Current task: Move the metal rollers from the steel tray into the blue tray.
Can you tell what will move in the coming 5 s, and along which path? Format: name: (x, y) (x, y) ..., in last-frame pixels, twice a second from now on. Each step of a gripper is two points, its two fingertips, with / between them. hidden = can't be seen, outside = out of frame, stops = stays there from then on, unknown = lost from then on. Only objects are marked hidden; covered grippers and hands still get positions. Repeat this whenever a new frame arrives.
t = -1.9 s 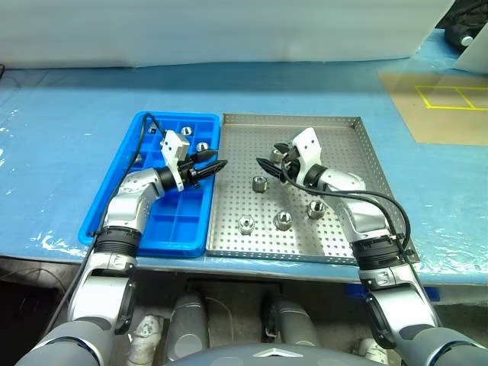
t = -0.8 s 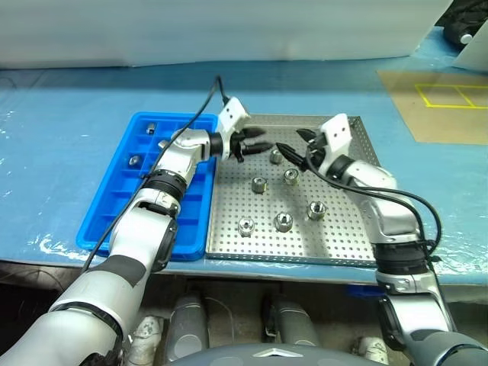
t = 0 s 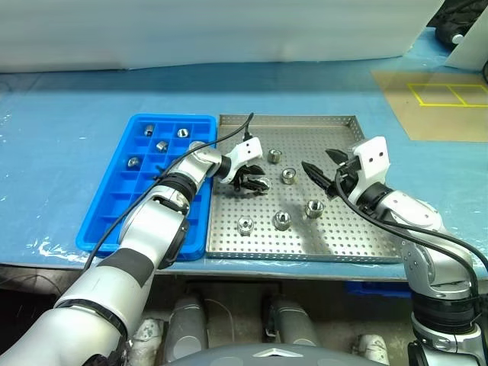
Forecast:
metal roller: (262, 185) (264, 185) (265, 180) (265, 176) (215, 165) (160, 166) (131, 182) (137, 185) (146, 188) hidden (115, 207)
metal roller: (245, 226) (244, 226) (243, 226) (243, 227) (246, 227) (255, 227) (262, 225) (260, 224) (262, 225) (254, 224) (242, 224)
metal roller: (281, 220) (281, 220) (280, 221) (279, 221) (283, 222) (294, 225) (298, 226) (298, 224) (300, 224) (291, 222) (279, 219)
metal roller: (314, 208) (313, 208) (312, 209) (311, 210) (315, 210) hidden hidden hidden hidden (326, 212) (310, 207)
metal roller: (274, 156) (274, 156) (272, 156) (271, 156) (274, 157) hidden (302, 159) hidden hidden hidden (267, 155)
left gripper: (265, 173)/(268, 188) (263, 178)/(266, 189) (263, 172)/(267, 185) (264, 167)/(267, 180) (215, 158)/(217, 171) (156, 160)/(164, 172) (125, 177)/(136, 187) (129, 175)/(142, 186) (150, 171)/(163, 188) (232, 162)/(239, 183) (272, 187)/(272, 208)
right gripper: (326, 150)/(301, 162) (329, 149)/(305, 160) (317, 160)/(295, 174) (304, 172)/(285, 188) (273, 157)/(259, 177) (201, 148)/(193, 171) (182, 153)/(175, 178) (192, 155)/(186, 178) (202, 150)/(195, 173) (264, 157)/(253, 178) (308, 171)/(290, 187)

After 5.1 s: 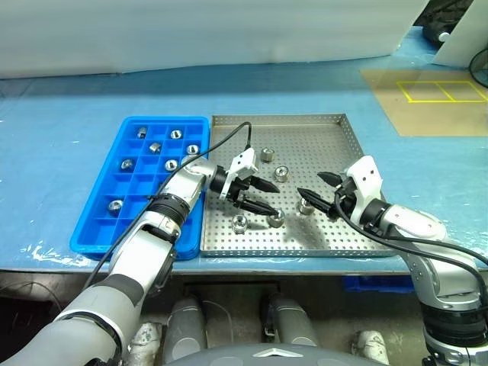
metal roller: (115, 207) hidden (111, 210) (111, 210) (111, 211) (111, 211) hidden hidden (139, 191) hidden hidden
metal roller: (239, 224) (242, 226) (239, 226) (244, 221) (249, 216) (252, 203) (211, 175) (166, 191) (160, 166) (169, 171) (172, 170)
metal roller: (276, 218) (278, 220) (275, 220) (276, 220) (276, 220) (276, 220) (278, 221) (295, 226) (300, 226) stops
metal roller: (307, 206) (309, 209) (305, 207) (305, 208) (306, 208) (306, 208) (310, 210) hidden hidden (330, 217) (330, 216)
metal roller: (267, 155) (270, 156) (266, 156) (266, 156) (267, 156) (267, 156) (270, 157) hidden hidden hidden (297, 158)
left gripper: (280, 191)/(278, 213) (249, 193)/(243, 216) (252, 211)/(241, 235) (255, 209)/(245, 230) (258, 207)/(248, 225) (261, 196)/(254, 212) (219, 167)/(214, 184) (172, 182)/(172, 199) (162, 159)/(170, 172) (168, 160)/(178, 174) (181, 153)/(192, 169)
right gripper: (317, 174)/(297, 188) (317, 178)/(297, 191) (317, 183)/(297, 197) (315, 182)/(295, 196) (313, 182)/(293, 196) (310, 178)/(289, 192) (266, 169)/(255, 192) (201, 170)/(197, 196) (203, 169)/(200, 195) (214, 167)/(211, 192) (226, 163)/(221, 187)

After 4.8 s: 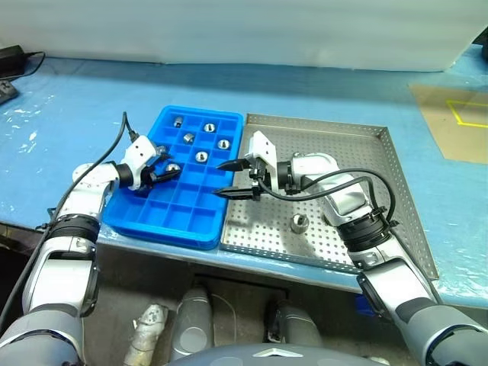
metal roller: hidden hidden hidden (113, 209) (114, 209) (115, 210) (115, 212) (113, 212) (120, 206) (130, 197) hidden
metal roller: (172, 170) hidden (163, 176) (149, 183) (147, 185) (148, 185) (147, 187) (146, 187) hidden (164, 177) (166, 176)
metal roller: (300, 223) (297, 223) (290, 221) (279, 219) (278, 219) (278, 219) (278, 219) (270, 196) (228, 176) (177, 179) (160, 199)
metal roller: (330, 217) (330, 215) (324, 212) (311, 207) (310, 206) (309, 207) (308, 208) (308, 208) (316, 210) (327, 214) (327, 215)
metal roller: (297, 158) hidden (286, 157) (271, 155) (269, 155) (269, 156) (268, 157) (268, 157) hidden hidden hidden
left gripper: (169, 156)/(181, 171) (200, 148)/(208, 166) (233, 152)/(239, 170) (275, 193)/(273, 213) (288, 201)/(285, 229) (290, 205)/(287, 236) (288, 212)/(285, 235) (280, 190)/(281, 207) (237, 169)/(241, 186) (186, 172)/(188, 188) (170, 192)/(173, 209)
right gripper: (216, 167)/(212, 192) (241, 156)/(234, 179) (278, 151)/(266, 170) (319, 164)/(301, 180) (331, 170)/(311, 185) (332, 171)/(312, 186) (332, 171)/(312, 186) (320, 167)/(301, 183) (273, 163)/(262, 185) (232, 165)/(228, 190) (229, 166)/(225, 192)

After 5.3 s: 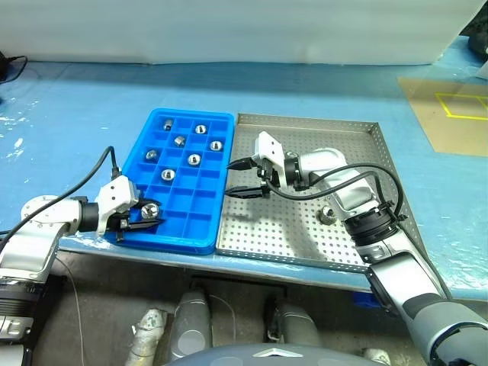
metal roller: hidden hidden hidden hidden (123, 203) hidden (124, 201) (131, 197) (137, 193) (140, 191) hidden
metal roller: (168, 175) (166, 176) hidden hidden hidden hidden (159, 179) (165, 176) (171, 174) (173, 172) hidden
metal roller: (150, 211) (150, 221) (150, 222) hidden hidden (142, 225) (143, 224) (149, 220) (154, 217) (153, 217) (142, 224)
metal roller: (328, 215) (327, 214) (327, 213) (321, 210) (318, 207) (305, 194) (252, 169) (231, 166) (213, 167) (212, 180) hidden
metal roller: (291, 158) (290, 158) hidden (281, 157) (278, 156) (278, 156) hidden hidden (294, 158) hidden (279, 156)
left gripper: (161, 204)/(163, 221) (163, 181)/(172, 214) (213, 151)/(226, 179) (250, 171)/(257, 200) (251, 172)/(257, 202) (228, 167)/(235, 197) (185, 149)/(195, 178) (164, 147)/(181, 175) (151, 146)/(172, 172) (179, 147)/(195, 173) (230, 154)/(243, 180)
right gripper: (226, 167)/(224, 193) (234, 163)/(230, 188) (269, 164)/(261, 185) (312, 193)/(300, 209) (322, 199)/(308, 215) (308, 189)/(296, 201) (255, 162)/(245, 179) (233, 158)/(224, 175) (220, 151)/(211, 168) (255, 138)/(241, 157) (306, 146)/(287, 160)

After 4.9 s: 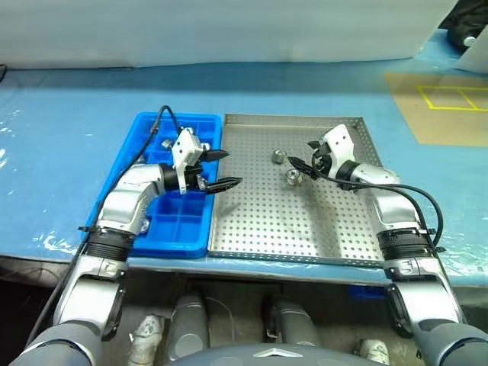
metal roller: (142, 224) hidden hidden hidden (143, 223) (151, 219) (158, 214) (160, 213) (148, 220) (142, 224) (143, 223)
metal roller: hidden hidden hidden hidden (202, 183) (210, 181) (218, 180) (220, 180) (208, 182) (201, 184) (202, 183)
metal roller: (294, 177) (292, 176) (291, 175) (270, 168) (239, 169) (227, 189) (214, 208) (204, 220) (193, 224) (187, 226) (189, 225)
metal roller: (279, 156) (278, 156) (278, 156) (277, 155) hidden hidden hidden (301, 161) (287, 158) (279, 157) (280, 157)
left gripper: (230, 153)/(242, 179) (231, 159)/(243, 185) (232, 165)/(244, 191) (211, 157)/(224, 184) (189, 149)/(203, 176) (182, 161)/(197, 188) (175, 172)/(191, 200) (181, 173)/(196, 201) (216, 163)/(228, 189) (227, 160)/(239, 186) (221, 163)/(234, 188)
right gripper: (307, 143)/(287, 158) (302, 157)/(284, 170) (296, 171)/(281, 181) (274, 163)/(259, 174) (242, 161)/(228, 177) (225, 175)/(217, 196) (209, 189)/(206, 215) (218, 181)/(214, 207) (268, 150)/(253, 162) (286, 141)/(268, 148) (283, 147)/(272, 154)

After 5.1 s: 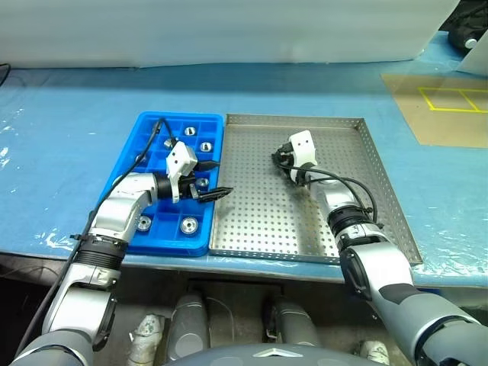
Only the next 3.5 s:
metal roller: hidden hidden (129, 197) (146, 187) (147, 187) hidden hidden hidden
metal roller: hidden hidden (159, 176) (177, 170) (178, 170) hidden hidden hidden
metal roller: (143, 223) (144, 222) (145, 220) (161, 212) (162, 211) (158, 213) (154, 215) (150, 217)
metal roller: (189, 225) (190, 224) (191, 223) (204, 220) (205, 219) (202, 220) (198, 221) (195, 222)
metal roller: (281, 157) (239, 160) (190, 164) (176, 183) (184, 182) (184, 184) (181, 191) (178, 198)
left gripper: (220, 163)/(233, 188) (187, 165)/(202, 190) (145, 167)/(162, 193) (144, 174)/(165, 201) (149, 170)/(170, 197) (163, 165)/(182, 190) (184, 160)/(201, 183) (205, 154)/(220, 175)
right gripper: (283, 148)/(272, 156) (239, 152)/(229, 165) (185, 158)/(177, 176) (170, 176)/(164, 196) (179, 174)/(172, 194) (203, 164)/(193, 184) (237, 149)/(223, 170) (271, 134)/(253, 156)

